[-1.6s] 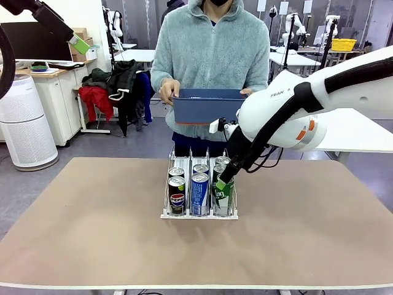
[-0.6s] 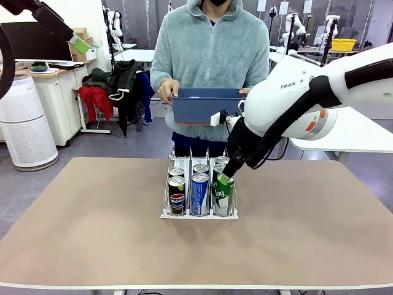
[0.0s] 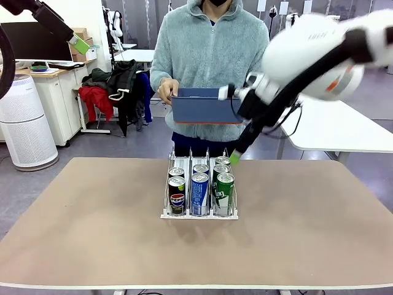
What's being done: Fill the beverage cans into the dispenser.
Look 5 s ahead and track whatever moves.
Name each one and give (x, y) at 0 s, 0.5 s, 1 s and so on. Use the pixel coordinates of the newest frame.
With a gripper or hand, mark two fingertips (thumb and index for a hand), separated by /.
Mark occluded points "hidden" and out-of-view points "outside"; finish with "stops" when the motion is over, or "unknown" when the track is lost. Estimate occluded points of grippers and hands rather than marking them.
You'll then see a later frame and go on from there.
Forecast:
blue plastic bin: (209, 106) (209, 106) (209, 106) (209, 106) (208, 105) (208, 105) (208, 104) (208, 104) (209, 102) (210, 100) (213, 98)
hand on the left: (175, 95)/(171, 104) (175, 95)/(172, 104) (176, 95)/(172, 104) (175, 95)/(172, 104) (174, 94)/(171, 103) (174, 94)/(171, 103) (174, 93)/(171, 103) (174, 93)/(171, 103) (177, 77)/(176, 86) (180, 61)/(182, 69) (162, 55)/(153, 65)
hand on the right: (239, 92)/(246, 108) (239, 92)/(247, 108) (239, 92)/(247, 109) (239, 92)/(247, 109) (238, 92)/(246, 108) (238, 91)/(246, 108) (238, 90)/(247, 108) (238, 90)/(247, 108) (240, 88)/(248, 106) (242, 87)/(249, 105) (245, 84)/(252, 104)
robot's right gripper: (242, 148)/(234, 159) (272, 78)/(267, 84) (292, 21)/(282, 30) (314, 0)/(302, 10) outside/(315, 5) stops

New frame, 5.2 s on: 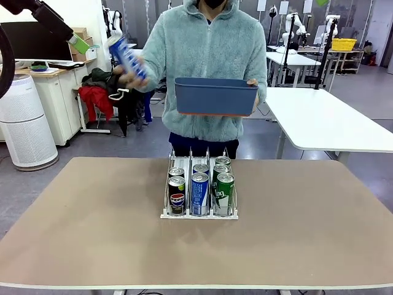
blue Pocari Sweat can: (128, 60) (114, 81) (119, 82) (120, 82) (119, 82) stops
blue plastic bin: (216, 96) (219, 101) (222, 101) (220, 103) stops
hand on the left: (142, 60)/(122, 71) (132, 77)/(104, 91) (136, 79)/(109, 92) (137, 78)/(110, 90) (137, 78)/(109, 91) (136, 79)/(108, 92) stops
hand on the right: (247, 82)/(255, 103) (249, 86)/(255, 103) (252, 84)/(259, 102) (251, 88)/(258, 106) (250, 90)/(258, 108) stops
robot's left gripper: (86, 51)/(76, 40) (86, 51)/(76, 40) (86, 51)/(76, 40) (86, 51)/(76, 40) (85, 51)/(75, 40) (91, 58)/(80, 48) (99, 68)/(89, 58) (105, 73)/(95, 64) (107, 76)/(97, 67) (112, 86)/(103, 78) (113, 87)/(104, 78)

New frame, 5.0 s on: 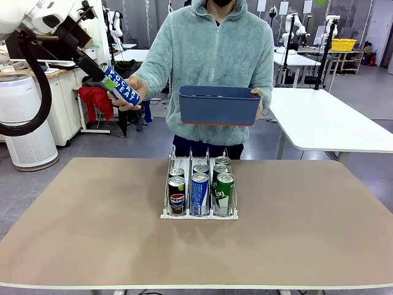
blue Pocari Sweat can: (117, 84) (117, 84) (117, 85) (116, 85) (115, 85) (115, 85) (115, 85) (116, 87) (116, 87) (119, 97) (123, 109)
blue plastic bin: (219, 106) (218, 105) (217, 105) (216, 104) (216, 104) (217, 103) (213, 103) (207, 102) (206, 103) (210, 102) (215, 100)
hand on the left: (134, 81)/(109, 93) (132, 81)/(107, 93) (132, 81)/(107, 93) (131, 81)/(107, 93) (131, 81)/(106, 93) (131, 81)/(107, 93) (131, 81)/(107, 93) (135, 70)/(98, 93) (132, 78)/(107, 102) (150, 81)/(137, 105) (174, 83)/(171, 107)
hand on the right: (251, 92)/(259, 109) (251, 91)/(258, 109) (249, 90)/(257, 109) (248, 90)/(256, 108) (248, 89)/(256, 107) (248, 89)/(256, 107) (245, 88)/(253, 106) (238, 87)/(247, 105) (237, 87)/(246, 106) (241, 87)/(250, 105) (247, 86)/(254, 104)
robot's left gripper: (113, 87)/(104, 78) (116, 86)/(108, 76) (116, 84)/(116, 84) (116, 86)/(111, 81) (116, 86)/(111, 80) (117, 86)/(111, 80) (117, 86)/(111, 80) (117, 87)/(111, 81) (117, 87)/(112, 81) (116, 91)/(111, 84) (126, 105)/(116, 101)

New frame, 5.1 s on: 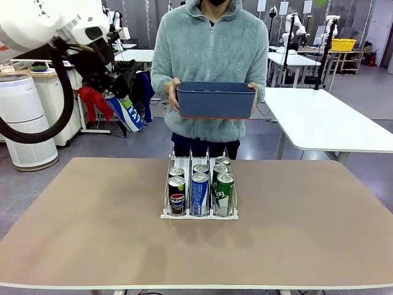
blue Pocari Sweat can: (124, 112) (128, 120) (133, 126) (159, 145) (184, 171) (191, 188) (192, 193) (194, 194) (195, 191) (197, 187) (198, 183)
blue Pocari Sweat can: (200, 194) (200, 194) (200, 194) (200, 194) (200, 194) (200, 194) (200, 194) (200, 194) (201, 193) (203, 188) (203, 184)
blue Pocari Sweat can: (200, 184) (200, 184) (200, 184) (200, 184) (200, 184) (200, 184) (200, 184) (200, 184) (200, 183) (200, 178) (200, 175)
robot's left gripper: (129, 107)/(118, 105) (138, 122)/(124, 119) (136, 122)/(122, 120) (171, 142)/(157, 137) (193, 169)/(182, 160) (195, 191)/(186, 182) (196, 193)/(188, 183) (198, 194)/(190, 185) (198, 191)/(191, 182) (200, 188)/(194, 179) (201, 183)/(194, 174)

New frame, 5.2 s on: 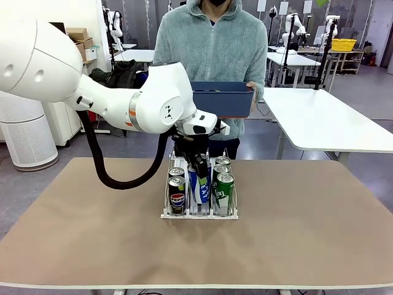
blue Pocari Sweat can: (199, 182) (198, 194) stops
hand on the left: outside outside outside outside outside outside outside outside outside (181, 84)/(166, 95) (203, 90)/(195, 93)
robot's left gripper: (204, 185)/(197, 176) (202, 195)/(196, 186) (201, 196)/(195, 187) (202, 195)/(193, 182) (204, 181)/(193, 168) (205, 177)/(193, 163) (205, 178)/(193, 164) (208, 172)/(195, 159) (183, 136)/(175, 125) (151, 101)/(144, 90) (140, 93)/(132, 80)

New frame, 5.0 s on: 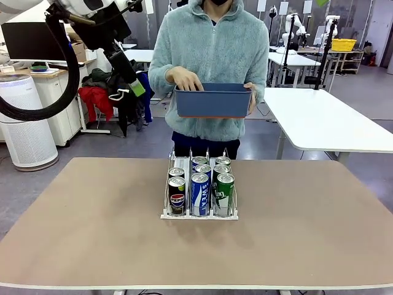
black Pepsi can: (203, 98) (199, 96) (192, 79) (163, 63) (145, 93) (140, 100) (142, 99) (143, 100) (142, 101) (139, 101) (137, 101)
blue plastic bin: (213, 101) (211, 101) (210, 101) (216, 98) (220, 99) (221, 97) (216, 96) (214, 97) (214, 98) (215, 100) (216, 101)
hand on the left: (203, 90)/(195, 93) (202, 90)/(196, 93) (198, 81)/(195, 87) (163, 66)/(167, 74) (154, 89)/(133, 98) (152, 95)/(126, 105) (154, 94)/(128, 104) (155, 95)/(130, 104) (154, 96)/(129, 105) (150, 95)/(128, 106) (147, 94)/(126, 105)
hand on the right: (244, 86)/(252, 104) (243, 87)/(249, 104) (242, 87)/(249, 105) (249, 85)/(255, 104) (251, 87)/(258, 105) (253, 83)/(259, 102) (249, 84)/(255, 103) (247, 85)/(254, 104) (248, 86)/(254, 105) stops
robot's left gripper: (140, 93)/(132, 80) (141, 94)/(133, 80) (141, 94)/(133, 80) (141, 94)/(133, 80) (141, 94)/(133, 80) (141, 94)/(133, 80) (141, 94)/(133, 80) (139, 93)/(130, 78) (136, 88)/(122, 73) (136, 98)/(122, 84) (137, 98)/(122, 84)

